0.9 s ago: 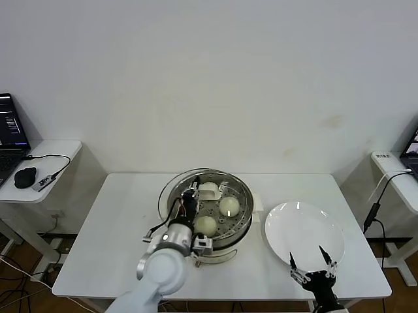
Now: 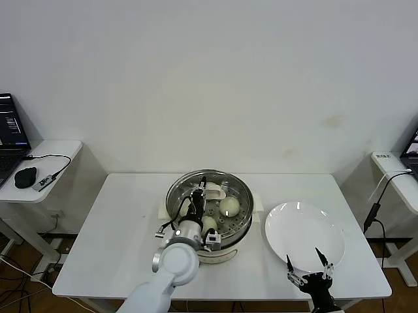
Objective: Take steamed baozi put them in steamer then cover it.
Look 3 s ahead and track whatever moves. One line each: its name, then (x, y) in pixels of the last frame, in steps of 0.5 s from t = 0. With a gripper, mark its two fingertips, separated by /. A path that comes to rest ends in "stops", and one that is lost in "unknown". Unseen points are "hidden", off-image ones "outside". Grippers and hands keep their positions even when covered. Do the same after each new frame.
robot's left gripper: (207, 178)/(208, 180) (210, 180)/(210, 182) (210, 178)/(211, 183) (207, 178)/(209, 194) (184, 191)/(197, 211) (130, 225)/(161, 232) (115, 260)/(146, 259)
robot's right gripper: (320, 251)/(291, 257) (319, 252)/(291, 258) (318, 252)/(290, 258) (317, 253)/(289, 259) (317, 253)/(289, 259) (311, 256)/(284, 263) (308, 260)/(281, 268)

